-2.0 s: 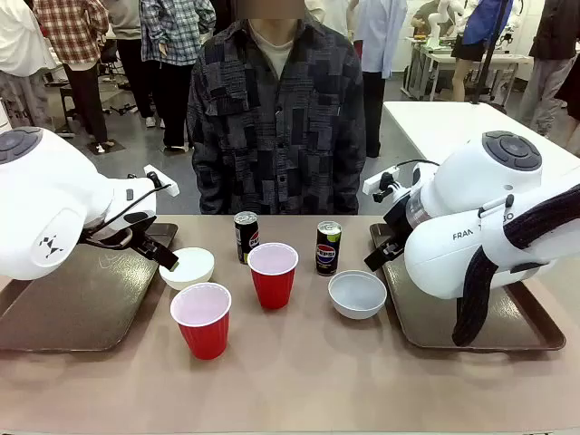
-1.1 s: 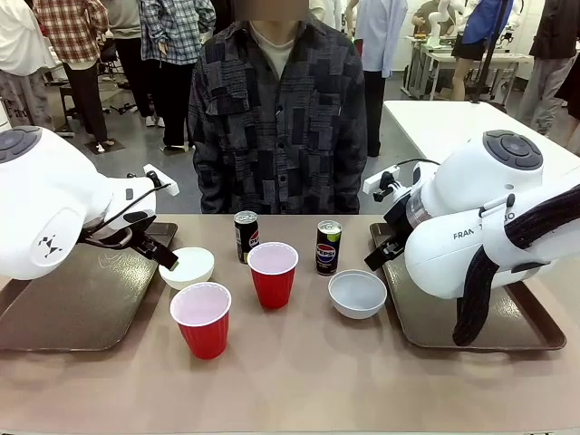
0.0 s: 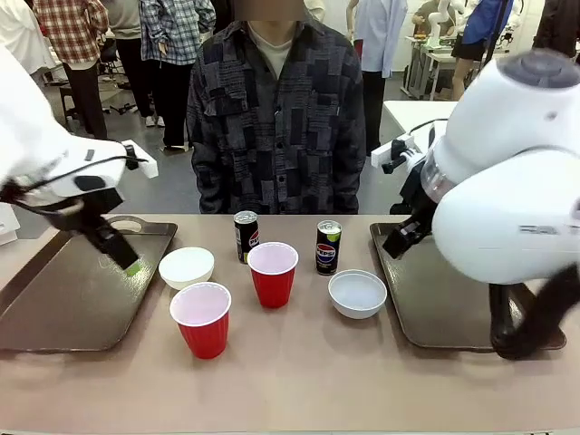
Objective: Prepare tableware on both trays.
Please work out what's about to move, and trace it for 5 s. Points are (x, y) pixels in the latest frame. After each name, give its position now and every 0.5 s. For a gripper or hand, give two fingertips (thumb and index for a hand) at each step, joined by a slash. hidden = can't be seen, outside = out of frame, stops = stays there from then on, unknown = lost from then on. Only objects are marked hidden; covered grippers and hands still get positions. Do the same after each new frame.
hand on the left: outside outside outside outside outside outside outside outside (217, 207)/(206, 216) (243, 202)/(227, 217) (262, 218)/(251, 230)
robot's left gripper: (138, 269)/(109, 243) (100, 290)/(72, 259) (88, 274)/(67, 258) outside outside outside stops
robot's right gripper: (429, 230)/(393, 254) (474, 237)/(427, 265) (484, 244)/(442, 255) outside/(563, 230) outside outside outside outside outside outside outside

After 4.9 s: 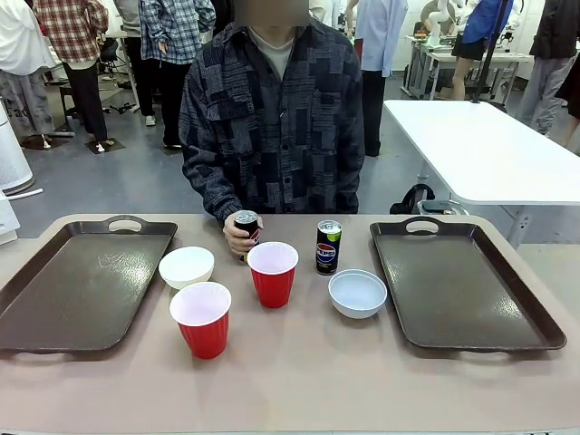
black Pepsi can: (246, 237) (247, 203) (256, 151) (230, 130) (145, 174) (101, 207) (86, 232) (80, 242) stops
pale blue bowl: (357, 294) (357, 294) (357, 294) (357, 294) (357, 294) (357, 294) (357, 294) (353, 294) (353, 293) (358, 287) (365, 267)
hand on the left: (262, 226)/(248, 235) (261, 189)/(261, 209) (261, 134)/(275, 154) (231, 112)/(241, 127) (156, 159)/(136, 170) (116, 191)/(85, 195) (101, 214)/(69, 210) (125, 214)/(103, 209) outside outside outside
robot's right gripper: outside (567, 253)/(517, 227) (459, 261)/(406, 249) (432, 268)/(382, 263) (425, 268)/(376, 262) (398, 282)/(359, 278) (389, 291)/(369, 289) (379, 295)/(376, 294) (378, 294)/(377, 294) (388, 284)/(386, 284) (396, 264)/(394, 264)

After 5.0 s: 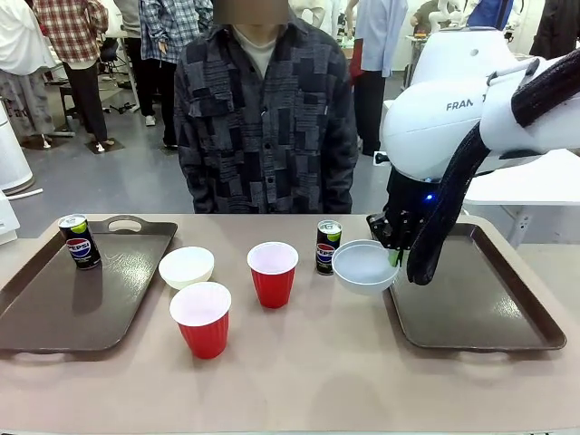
black Pepsi can: (328, 247) (328, 247) (328, 247) (333, 241) (402, 229) (430, 235) (438, 242) stops
pale blue bowl: (365, 267) (422, 263) (461, 261) (476, 259) (466, 262) (470, 277) (471, 288) (463, 288) (454, 287) (448, 289) (447, 292)
hand on the right: outside (327, 201)/(331, 208) (319, 222)/(330, 227) (317, 236)/(333, 239) (387, 226)/(409, 223) (412, 231)/(445, 236) (419, 236)/(459, 248) outside outside outside outside
robot's right gripper: (396, 264)/(394, 264) (444, 263)/(442, 263) (503, 259)/(502, 258) (507, 261)/(505, 260) (498, 262)/(496, 261) (496, 289)/(494, 289) (509, 296)/(507, 296) (493, 285)/(491, 285) (480, 293)/(478, 292) (483, 298)/(470, 295) (497, 294)/(459, 287)

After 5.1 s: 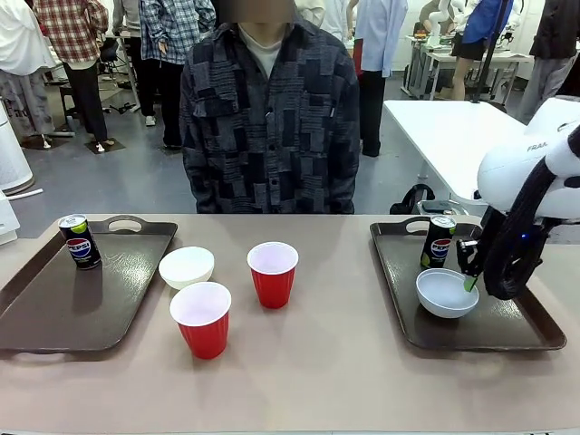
red plastic cup: (273, 275) (273, 275) (273, 275) (270, 270) (266, 265) (263, 260) (259, 175) (270, 91) (246, 132) (122, 230) (116, 239)
hand on the left: outside outside (232, 199)/(227, 208) (242, 210)/(232, 227) (254, 222)/(239, 252) (267, 235)/(245, 277) (251, 164)/(254, 198) (245, 96)/(289, 107) (237, 131)/(243, 146) (150, 225)/(97, 231) outside
robot's left gripper: outside outside outside outside outside outside (10, 199)/outside (73, 217)/(26, 214) (133, 217)/(88, 214) (56, 247)/(14, 243) outside
robot's right gripper: (497, 293)/(464, 287) (531, 281)/(478, 277) (542, 270)/(483, 266) (541, 275)/(482, 271) (541, 275)/(482, 271) (513, 270)/(469, 249) outside/(568, 235) outside outside stops

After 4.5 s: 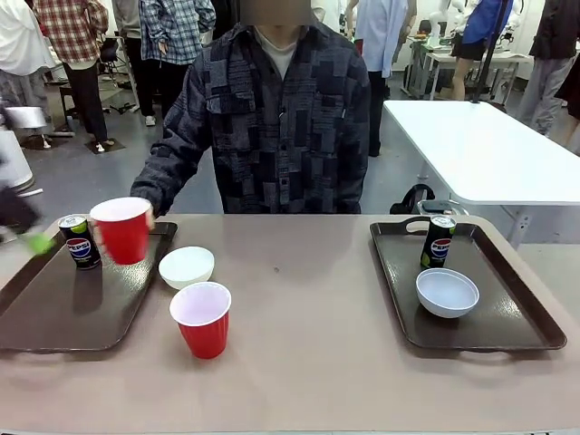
red plastic cup: (122, 230) (116, 239) (109, 248) (104, 256) stops
hand on the right: outside outside outside outside outside outside outside outside (327, 208)/(331, 218) (274, 251)/(282, 262) (215, 282)/(239, 319)
robot's left gripper: (56, 247)/(14, 243) outside (4, 245)/outside (122, 226)/(76, 223) (171, 226)/(126, 222) (170, 222)/(126, 219) (175, 247)/(133, 242) (183, 258)/(144, 254) (185, 264)/(158, 261) (177, 276)/(165, 274) (173, 269)/(171, 269)

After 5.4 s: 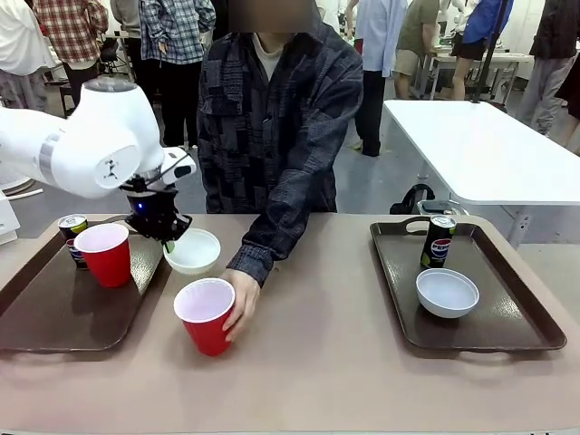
red plastic cup: (206, 316) (249, 202) (277, 110) (303, 131) (388, 213) (397, 224) (405, 232) stops
white bowl: (192, 251) (172, 226) (162, 212) (152, 216) (105, 235) (84, 258) (70, 279) (76, 296) (69, 309) stops
hand on the right: (215, 283)/(225, 328) (271, 189)/(247, 223) (304, 117)/(260, 134) (319, 138)/(294, 154) (378, 199)/(404, 224) (400, 201)/(417, 211) (417, 202)/(428, 201) outside outside outside outside
robot's left gripper: (171, 252)/(169, 252) (151, 212)/(149, 212) (138, 209)/(136, 209) (135, 211)/(133, 211) (77, 232)/(74, 232) (41, 255)/(39, 256) (44, 282)/(42, 283) (54, 298)/(50, 298) (61, 300)/(37, 301) (67, 286)/(24, 287) (73, 257)/(26, 254)

